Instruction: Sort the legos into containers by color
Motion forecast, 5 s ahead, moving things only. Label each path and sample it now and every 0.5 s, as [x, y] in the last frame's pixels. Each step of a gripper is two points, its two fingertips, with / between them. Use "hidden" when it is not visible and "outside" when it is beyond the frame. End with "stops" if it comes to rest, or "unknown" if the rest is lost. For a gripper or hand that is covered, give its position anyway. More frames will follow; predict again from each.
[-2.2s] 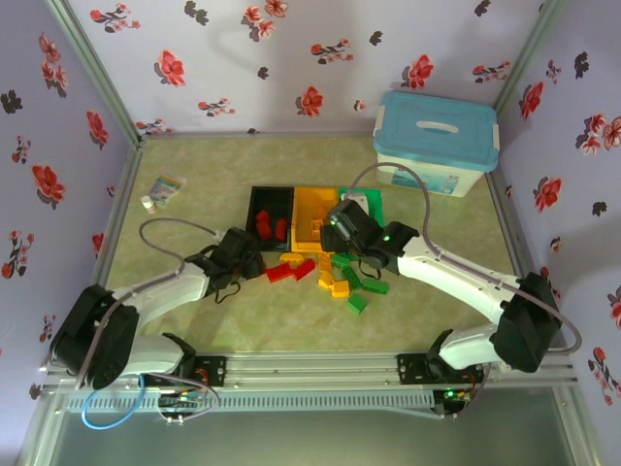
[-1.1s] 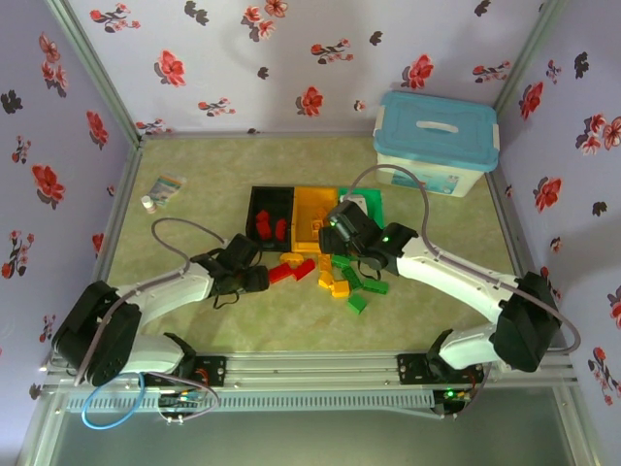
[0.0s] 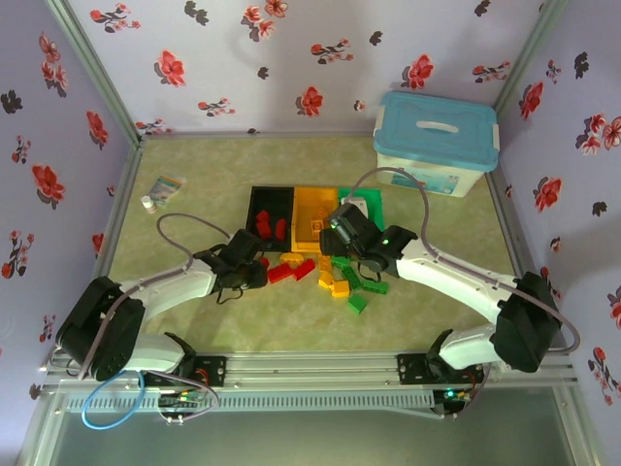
small red lego brick: [261, 265] [260, 264] [262, 250] [265, 241] [269, 235] [272, 228] stops
robot's left gripper: [251, 277]/[262, 276] [253, 278]/[260, 277] [254, 265]/[260, 264] [264, 247]/[270, 246] [264, 232]/[281, 230] [254, 236]/[273, 235] [243, 259]/[263, 256] [242, 262]/[261, 259] [243, 260]/[262, 258] [260, 266]/[280, 267] [286, 272]/[306, 279]
robot's right gripper: [329, 237]/[358, 235] [331, 237]/[359, 236] [335, 237]/[363, 236] [338, 239]/[366, 238] [341, 243]/[370, 242] [330, 263]/[357, 259] [312, 282]/[336, 272] [316, 289]/[331, 281] [316, 274]/[326, 269] [313, 228]/[332, 223] [318, 225]/[348, 218]

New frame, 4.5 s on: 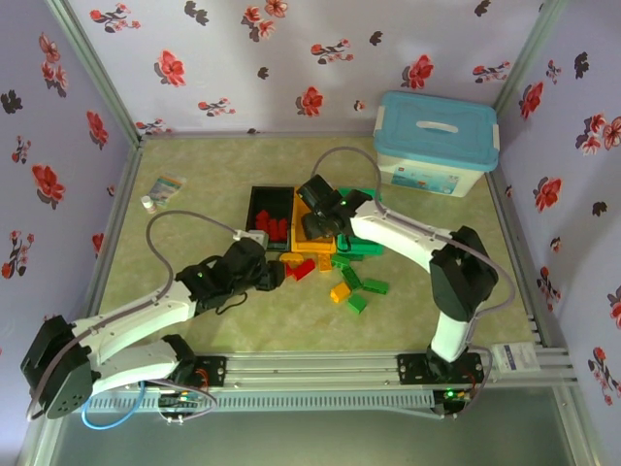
square yellow lego brick: [340, 292] [340, 292] [340, 292] hidden hidden hidden hidden [319, 225] [319, 224] hidden [320, 223]
robot's left gripper: [260, 266]/[280, 268] [286, 272]/[307, 280] [325, 282]/[345, 294] [332, 286]/[349, 297] [330, 289]/[344, 298] [327, 284]/[336, 290] [311, 220]/[321, 222] [306, 205]/[327, 211] [277, 225]/[299, 229] [254, 253]/[275, 254] [248, 254]/[269, 255]
robot's right gripper: [313, 228]/[333, 222] [319, 225]/[349, 218] [350, 228]/[383, 226] [359, 232]/[392, 231] [362, 233]/[394, 233] [363, 234]/[395, 234] [365, 239]/[396, 240] [362, 244]/[393, 246] [339, 259]/[365, 257] [316, 265]/[337, 262] [313, 265]/[330, 262]

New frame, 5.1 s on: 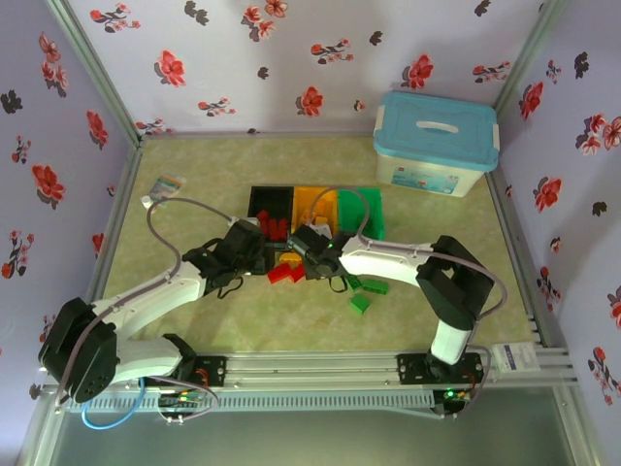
robot's left gripper: [247, 255]/[268, 255] [246, 254]/[267, 255] [245, 256]/[265, 256] [244, 257]/[264, 257] [243, 256]/[263, 256] [245, 257]/[266, 257] [253, 260]/[273, 261] [263, 256]/[282, 257] [274, 254]/[293, 255] [296, 262]/[313, 266] [304, 257]/[319, 261]
robot's right gripper: [314, 267]/[330, 264] [310, 269]/[327, 265] [313, 269]/[330, 266] [314, 270]/[329, 267] [314, 278]/[323, 276] [319, 244]/[329, 243] [314, 228]/[339, 224] [331, 238]/[355, 235] [333, 240]/[356, 238] [336, 243]/[359, 241] [340, 245]/[362, 244]

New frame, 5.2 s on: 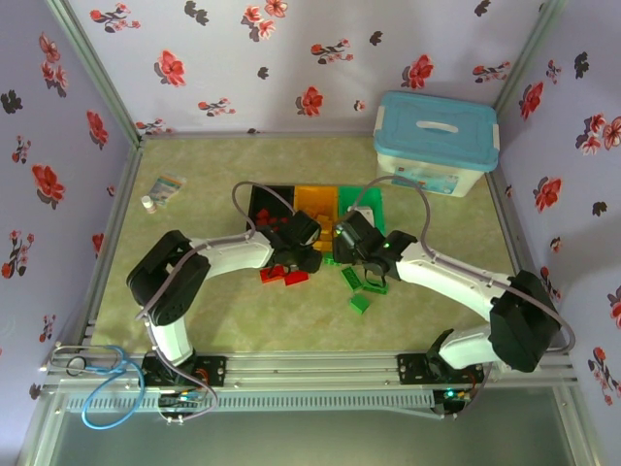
long yellow lego brick: [319, 225] [319, 225] [319, 225] [319, 225] [319, 225] [319, 225] [319, 226] [315, 231] [310, 236] stops
rounded yellow lego brick: hidden hidden [301, 267] hidden hidden hidden hidden hidden [314, 207] stops
robot's left gripper: [303, 258]/[315, 262] [303, 262]/[311, 265] [302, 249]/[311, 252] [295, 257]/[312, 264] [298, 264]/[309, 269] [302, 252]/[311, 256] [308, 208]/[318, 212] [294, 207]/[315, 215] [261, 253]/[283, 258] [260, 264]/[282, 268] [266, 270]/[284, 272]
robot's right gripper: [342, 246]/[364, 245] [344, 243]/[365, 243] [353, 238]/[374, 238] [357, 243]/[378, 243] [358, 244]/[379, 245] [358, 243]/[379, 244] [360, 243]/[381, 244] [361, 242]/[382, 243] [358, 245]/[379, 245] stops

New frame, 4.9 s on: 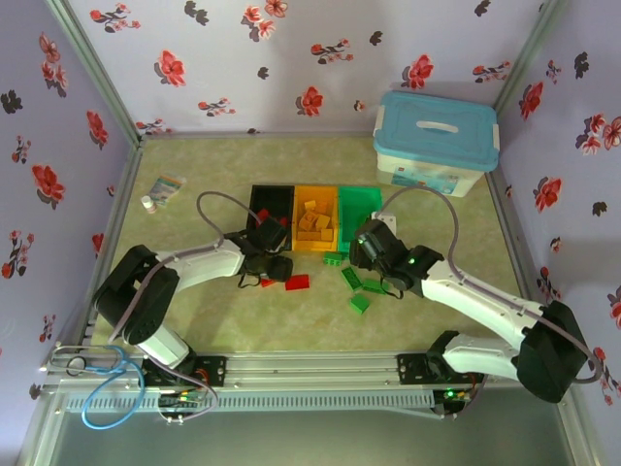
long red lego brick: [271, 279] [263, 283] [259, 286] [260, 284] [265, 268] [274, 235] [280, 208] stops
long red lego brick: [297, 282] [294, 282] [294, 282] [294, 282] [294, 282] [294, 282] [294, 282] [294, 282] [295, 281] hidden [263, 208]
robot's left gripper: [267, 268]/[285, 271] [262, 270]/[275, 270] [252, 277]/[272, 276] [253, 285]/[266, 285] [264, 255]/[274, 255] [269, 202]/[279, 202] [264, 200]/[285, 201] [274, 262]/[295, 270] [281, 279]/[301, 290] [287, 279]/[296, 284] [262, 227]/[273, 229]

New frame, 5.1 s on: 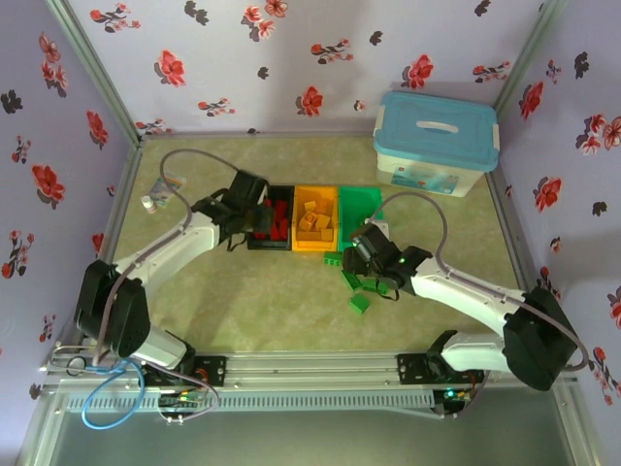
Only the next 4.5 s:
studded green lego brick: [333, 258] hidden hidden hidden hidden hidden hidden [363, 234] hidden [363, 234]
robot's left gripper: [257, 216]/[268, 217] [252, 196]/[275, 198] [244, 222]/[267, 224] [237, 237]/[260, 239] [236, 242]/[259, 243] [236, 241]/[258, 242] [268, 251]/[290, 257] [305, 278]/[325, 287] [347, 291]/[366, 305] [349, 303]/[366, 317]
robot's right gripper: [352, 256]/[375, 258] [349, 257]/[375, 258] [331, 253]/[357, 253] [321, 259]/[344, 257] [323, 260]/[344, 259] [323, 261]/[339, 260] [349, 223]/[365, 224] [347, 212]/[379, 214] [363, 227]/[397, 231] [369, 233]/[403, 238]

